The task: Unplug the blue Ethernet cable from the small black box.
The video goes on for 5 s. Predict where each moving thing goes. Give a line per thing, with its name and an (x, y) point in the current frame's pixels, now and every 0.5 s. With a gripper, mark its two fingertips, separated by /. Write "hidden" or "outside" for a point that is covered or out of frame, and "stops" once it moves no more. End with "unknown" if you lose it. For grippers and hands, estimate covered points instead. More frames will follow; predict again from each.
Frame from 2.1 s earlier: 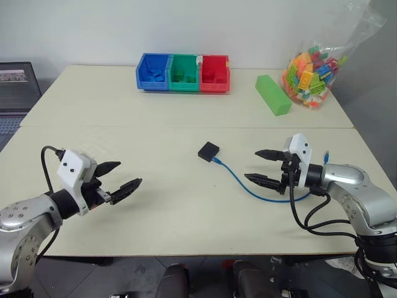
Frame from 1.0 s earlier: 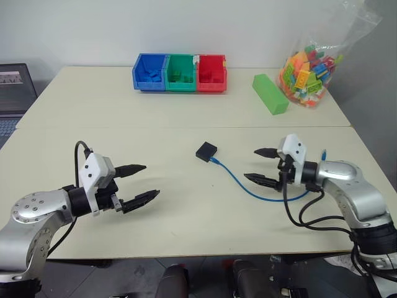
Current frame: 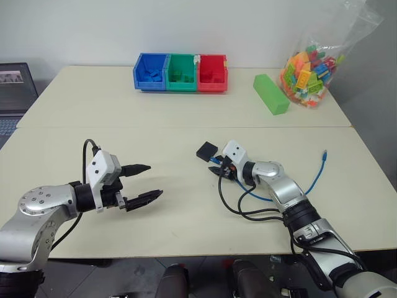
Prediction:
small black box: (207, 151) (198, 155) (174, 164) (167, 163) (167, 164) (168, 166) (175, 169) (176, 170) (176, 170) (176, 172) (178, 175)
blue Ethernet cable: (272, 182) (269, 180) (260, 174) (257, 173) (257, 173) (257, 175) (259, 178) (259, 178) stops
left gripper: (151, 167)/(163, 191) (153, 160)/(165, 178) (163, 155)/(172, 166) (169, 156)/(174, 167) (172, 162)/(174, 169) (174, 165)/(176, 172) (181, 170)/(183, 177) (182, 171)/(184, 178) (182, 171)/(184, 178) (182, 173)/(184, 179) (183, 176)/(185, 183)
right gripper: (215, 157)/(208, 168) (209, 159)/(207, 163) (190, 163)/(190, 169) (184, 162)/(185, 168) (185, 162)/(186, 171) (191, 164)/(192, 180) (193, 167)/(191, 181) (192, 169)/(190, 182) (192, 170)/(189, 180) (192, 174)/(191, 179) (194, 177)/(193, 182)

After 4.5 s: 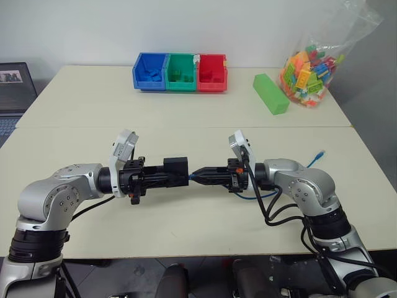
small black box: (176, 172) (178, 175) (179, 178) (178, 177) (178, 177) (178, 177) (178, 177) (176, 176) (168, 176) (161, 175) (156, 155)
blue Ethernet cable: (258, 179) (259, 181) (259, 182) (259, 182) (259, 182) (259, 182) (259, 182) (262, 180) (269, 173) (276, 166) (279, 162)
left gripper: (182, 173)/(184, 179) (183, 176)/(185, 183) (184, 179)/(186, 186) (183, 179)/(184, 185) (184, 178)/(185, 185) (184, 178)/(185, 184) (184, 177)/(185, 184) (181, 177)/(183, 183) (174, 176)/(176, 182) (166, 175)/(169, 181) (161, 154)/(164, 160)
right gripper: (192, 174)/(191, 179) (194, 177)/(193, 182) (197, 177)/(196, 184) (201, 169)/(198, 182) (196, 173)/(194, 185) (193, 175)/(191, 186) (192, 177)/(190, 185) (198, 171)/(197, 175) (212, 150)/(210, 153) (226, 129)/(224, 132) (234, 120)/(219, 133)

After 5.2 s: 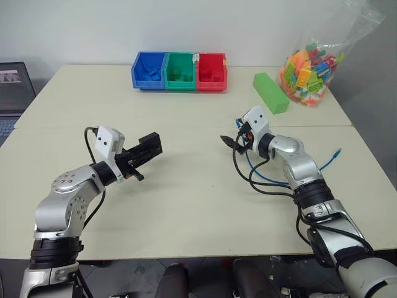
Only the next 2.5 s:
small black box: (151, 145) (141, 147) (132, 148) (125, 154) (125, 156) (124, 157)
left gripper: (154, 143)/(159, 148) (143, 144)/(149, 149) (132, 144)/(139, 149) (121, 148)/(133, 154) (111, 156)/(129, 166) (101, 164)/(124, 177)
right gripper: (238, 119)/(220, 136) (223, 126)/(207, 146) (208, 133)/(194, 156) (201, 139)/(189, 164) (212, 144)/(203, 169) (223, 148)/(217, 175)

